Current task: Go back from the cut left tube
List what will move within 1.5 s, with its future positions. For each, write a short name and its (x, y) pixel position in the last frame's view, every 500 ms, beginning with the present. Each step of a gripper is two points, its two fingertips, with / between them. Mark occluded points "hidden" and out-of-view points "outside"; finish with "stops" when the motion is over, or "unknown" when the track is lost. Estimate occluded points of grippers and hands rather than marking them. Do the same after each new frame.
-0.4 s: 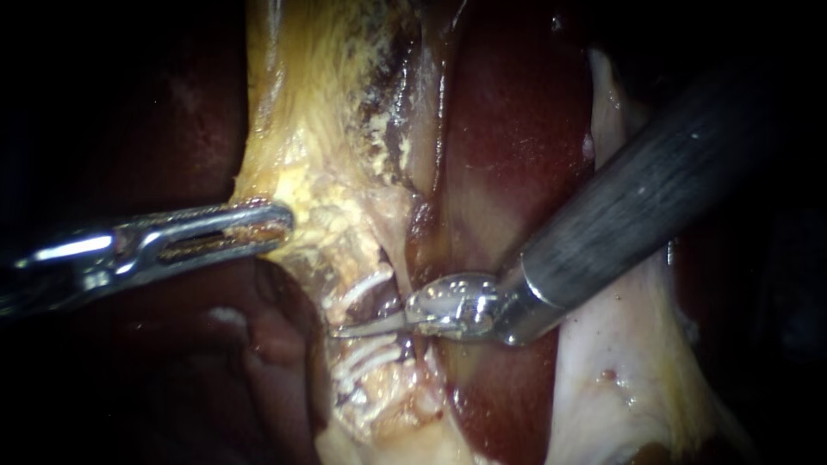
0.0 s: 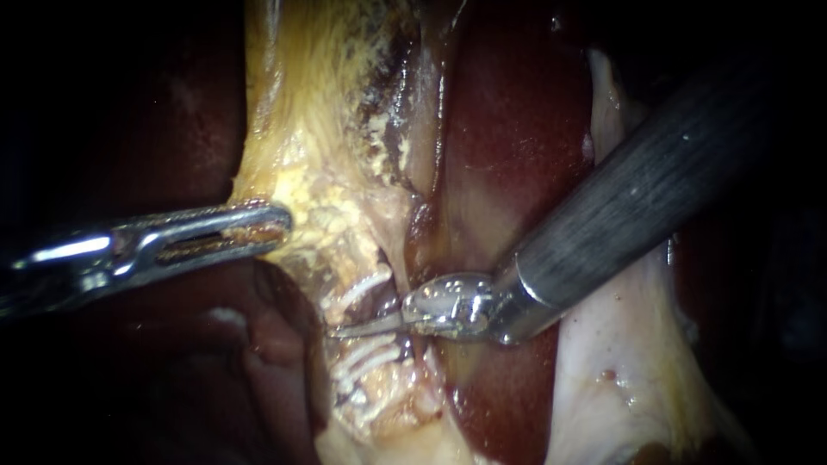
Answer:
right gripper: (331, 332)/(328, 336) (345, 314)/(336, 362) (358, 331)/(373, 389) (445, 266)/(456, 333)

